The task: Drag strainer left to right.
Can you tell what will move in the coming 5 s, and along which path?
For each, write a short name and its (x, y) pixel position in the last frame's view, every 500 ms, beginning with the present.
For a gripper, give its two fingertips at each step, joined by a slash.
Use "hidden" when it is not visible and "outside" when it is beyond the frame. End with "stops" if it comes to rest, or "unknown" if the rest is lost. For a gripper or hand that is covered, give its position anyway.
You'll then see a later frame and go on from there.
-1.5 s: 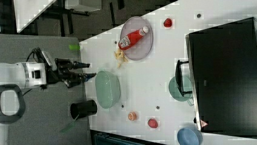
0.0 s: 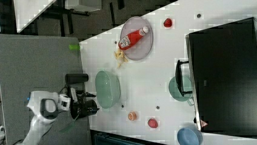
green oval strainer: (108, 89) (108, 89) (109, 91) (111, 91) (115, 90) (122, 87) (132, 86) (143, 85) (150, 85) (152, 85) (152, 85)
black two-finger gripper: (96, 96)/(99, 109) (101, 86)/(102, 101) (110, 86)/(112, 102) (115, 84)/(118, 101) (119, 82)/(121, 99) (126, 77)/(127, 95) (138, 76)/(138, 94) (150, 74)/(150, 94) (161, 73)/(161, 93) (148, 78)/(150, 98) (123, 85)/(128, 105)

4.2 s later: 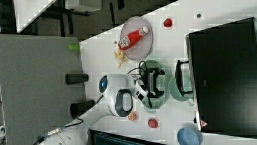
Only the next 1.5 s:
black two-finger gripper: (165, 72)/(164, 93) (140, 80)/(143, 100) (115, 88)/(121, 107) (90, 95)/(100, 115)

